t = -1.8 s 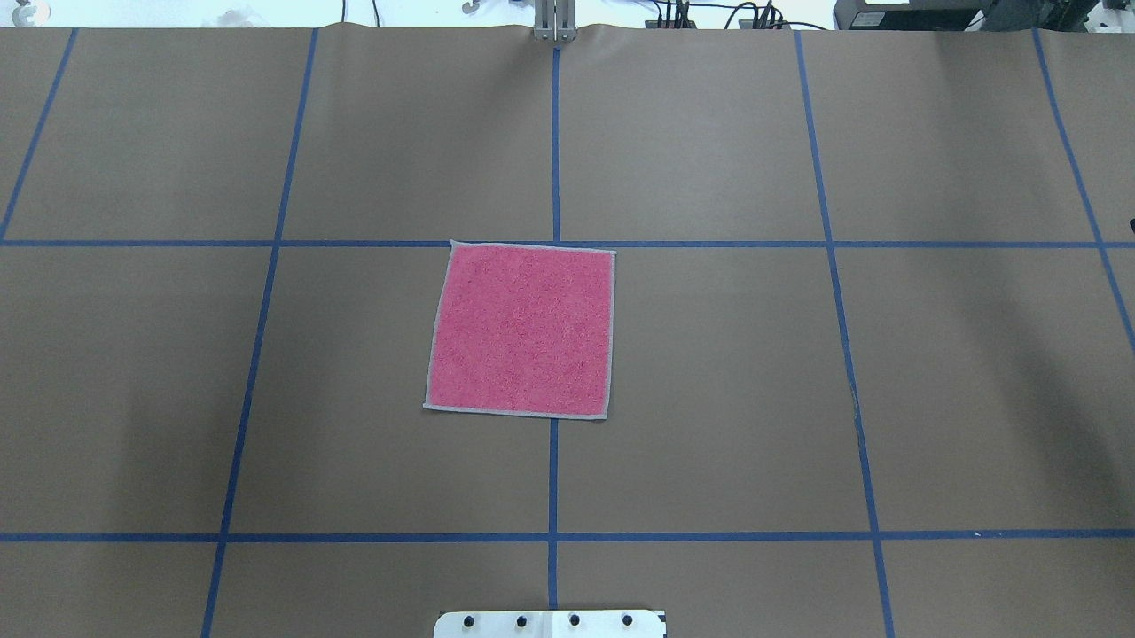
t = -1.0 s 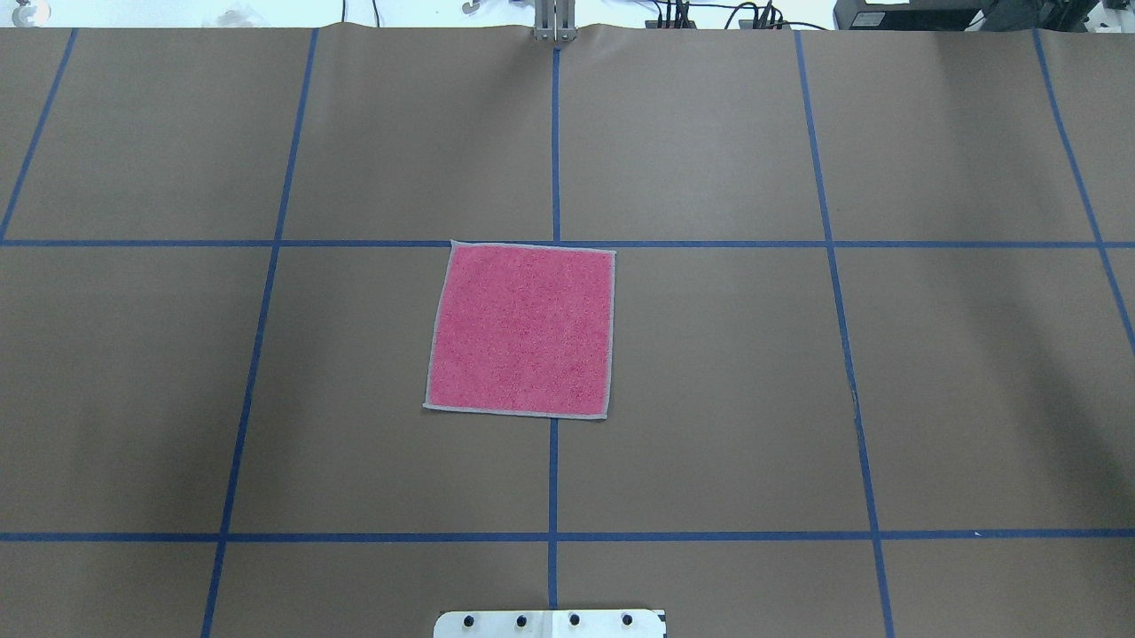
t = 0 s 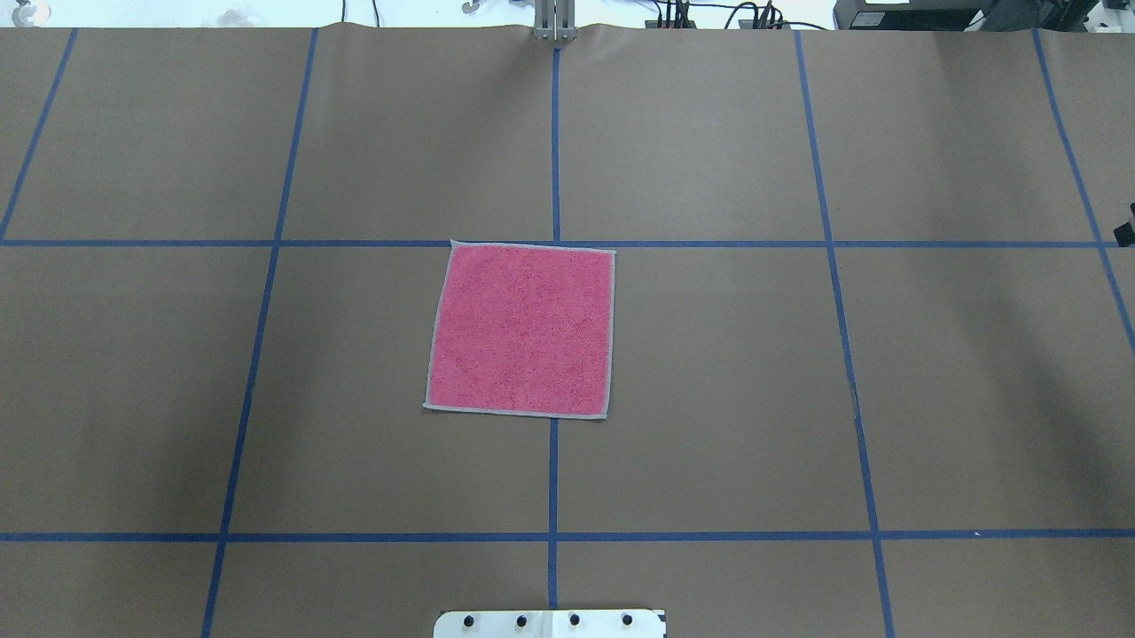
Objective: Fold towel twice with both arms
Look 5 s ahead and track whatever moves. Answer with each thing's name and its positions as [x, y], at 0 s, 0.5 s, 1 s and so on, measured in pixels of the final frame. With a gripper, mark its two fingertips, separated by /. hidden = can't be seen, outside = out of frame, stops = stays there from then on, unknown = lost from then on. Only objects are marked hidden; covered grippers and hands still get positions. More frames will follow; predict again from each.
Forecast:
robot's right gripper: [1117, 243]/outside [1007, 252]/[1075, 260] [842, 291]/[905, 309] [669, 356]/[731, 385] [586, 376]/[641, 417] [578, 377]/[624, 422] [571, 382]/[607, 418] [578, 383]/[612, 417] [587, 387]/[614, 414] [593, 392]/[609, 407] [599, 395]/[611, 407]

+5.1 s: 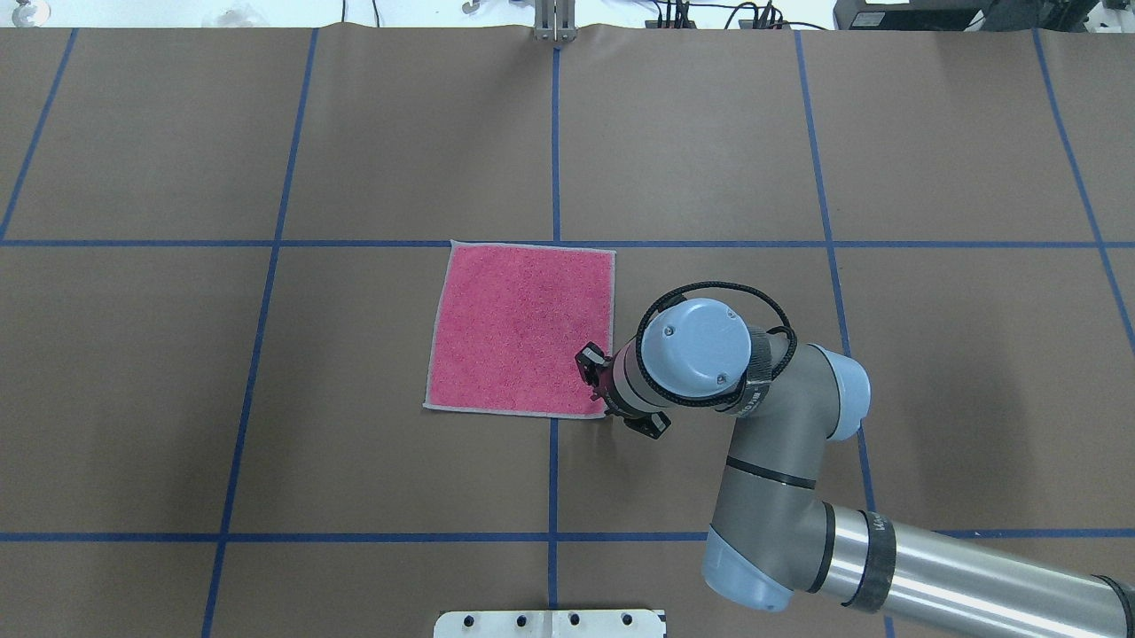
pink and grey towel: [523, 330] [523, 330] [523, 330] [523, 330] [523, 330] [525, 330] [537, 337] [550, 344] stops
robot's left gripper: outside outside outside outside outside outside outside [121, 265]/[177, 224] [310, 331]/[358, 280] [410, 414]/[455, 364] [439, 432]/[483, 386]
robot's right gripper: [598, 395]/[610, 408] [594, 399]/[609, 415] [589, 400]/[613, 425] [592, 403]/[613, 424] [599, 412]/[601, 414] [600, 410]/[600, 411] [619, 409]/[619, 410] [635, 412]/[635, 412] [640, 414]/[641, 415] stops

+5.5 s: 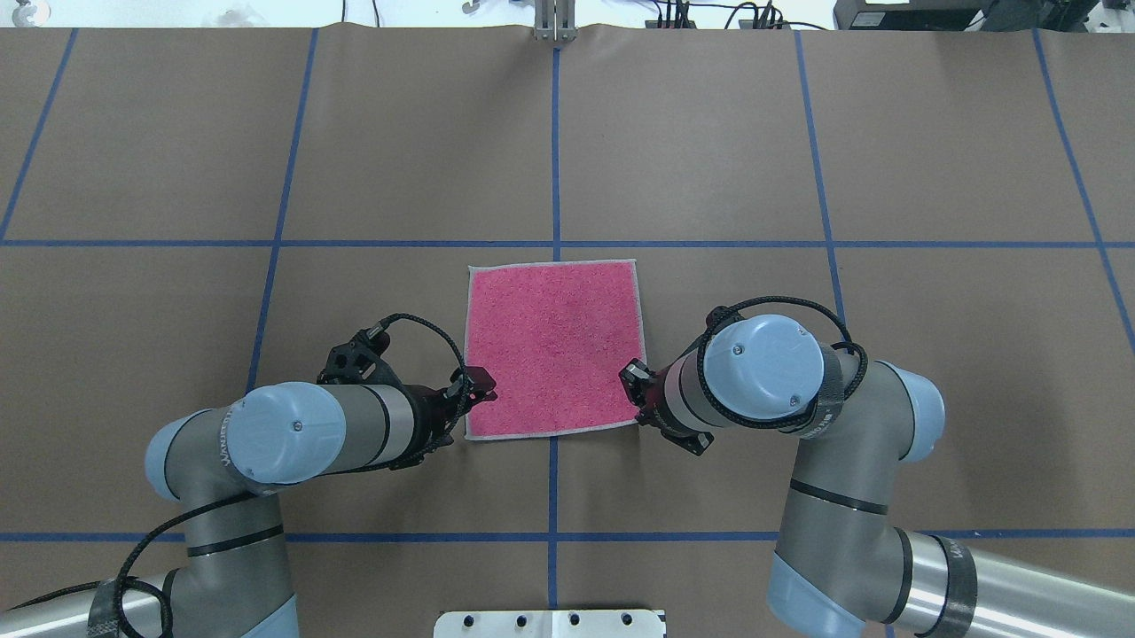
pink and grey towel: [553, 347] [553, 347] [553, 347] [554, 347] [555, 347] [557, 345] [559, 322] [560, 313] [559, 307] stops
robot's left gripper: [453, 435]/[493, 396] [459, 441]/[495, 406] [466, 440]/[495, 412] [482, 427]/[485, 424] [486, 425]/[486, 424] [498, 407]/[498, 407] [492, 354]/[492, 354] [492, 313]/[492, 313] [481, 298]/[481, 298] [480, 287]/[480, 287] [482, 283]/[482, 283]
robot's right gripper: [643, 416]/[644, 417] [644, 416]/[644, 417] [643, 416]/[643, 417] [644, 415]/[644, 416] [644, 414]/[645, 414] [649, 391]/[649, 391] [646, 336]/[646, 337] [639, 293]/[640, 294] [627, 278]/[627, 278] [623, 264]/[623, 265] [626, 256]/[626, 256]

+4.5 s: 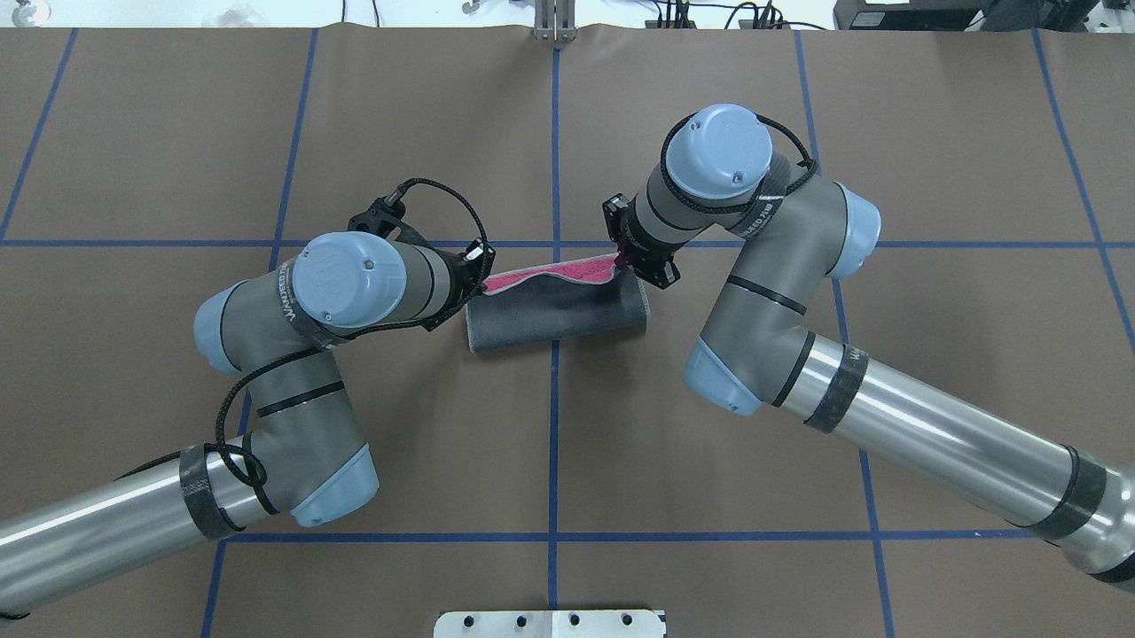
robot's left gripper: [480, 287]/[480, 287] [482, 283]/[482, 282] [466, 295]/[491, 265] [453, 287]/[493, 237] [453, 281]/[493, 230] [454, 283]/[493, 232] [455, 301]/[495, 251] stops
robot's right gripper: [623, 263]/[623, 263] [626, 255]/[626, 256] [614, 231]/[637, 263] [612, 222]/[649, 275] [626, 277]/[662, 329] [627, 305]/[658, 350] [631, 297]/[659, 340] [635, 301]/[658, 335] [638, 310]/[649, 328] [637, 317]/[638, 318] [627, 345]/[627, 346]

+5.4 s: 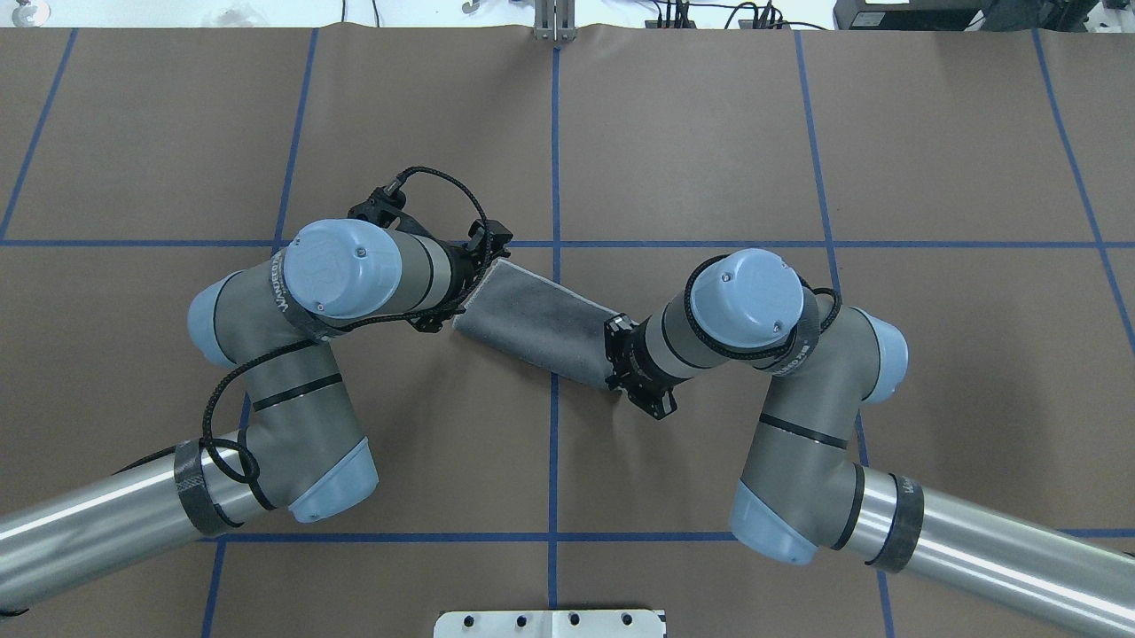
pink and grey towel: [546, 328] [541, 375] [539, 393] [540, 393] [541, 393] [541, 393] [541, 391] [539, 382] [537, 372] [534, 359] [532, 341]
robot's left gripper: [462, 305]/[504, 254] [462, 306]/[503, 255] [451, 313]/[493, 263] [449, 336]/[488, 292] [452, 360]/[487, 325] [459, 358]/[484, 334] [470, 348]/[474, 344] [477, 340]/[477, 340] [487, 304]/[488, 304] [503, 265]/[503, 265] [492, 260]/[509, 244]
robot's right gripper: [606, 396]/[607, 397] [571, 447]/[571, 448] [551, 453]/[559, 469] [558, 382]/[589, 445] [563, 361]/[596, 429] [564, 356]/[596, 424] [567, 353]/[600, 421] [577, 347]/[610, 415] [584, 335]/[617, 404] [588, 327]/[621, 396] [590, 325]/[622, 394]

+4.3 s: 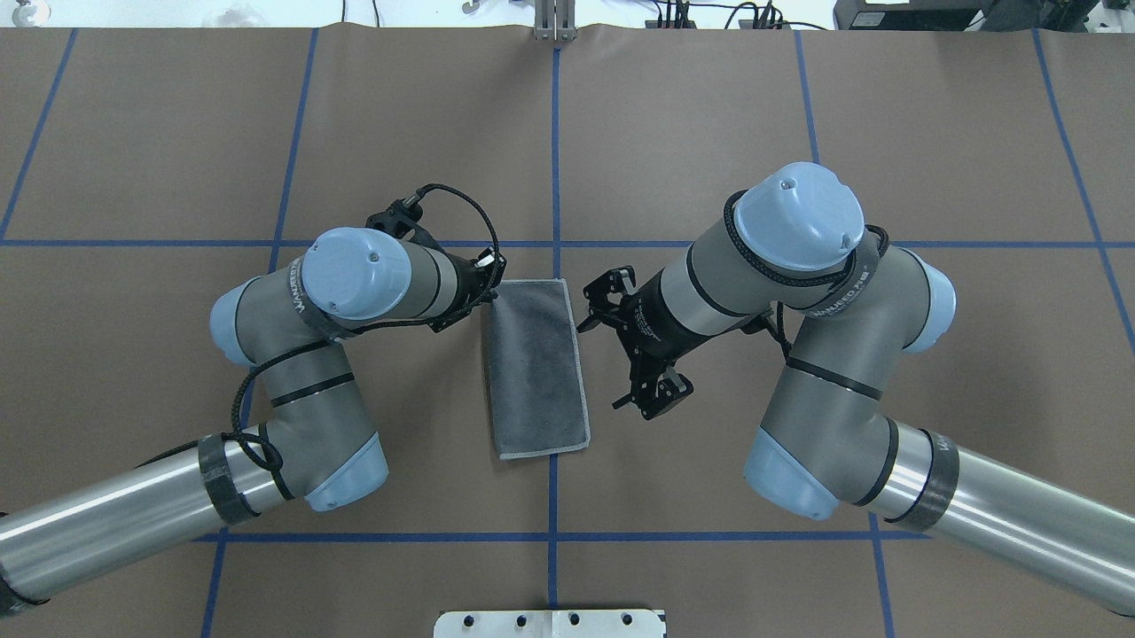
pink and grey towel: [536, 367] [533, 349] [530, 333] stops
robot's left gripper: [500, 276]/[500, 275] [501, 261]/[502, 259] [474, 265]/[510, 230] [428, 333]/[471, 286] [452, 388]/[491, 343] [471, 405]/[498, 373] [479, 409]/[500, 385] [483, 414]/[502, 393] [494, 404]/[495, 403] [503, 401]/[504, 400] [508, 375]/[508, 374]
robot's right gripper: [587, 329]/[620, 398] [589, 327]/[622, 395] [590, 322]/[622, 391] [596, 310]/[627, 379] [605, 296]/[632, 365] [611, 288]/[638, 357] [623, 281]/[649, 349] [624, 280]/[650, 349] stops

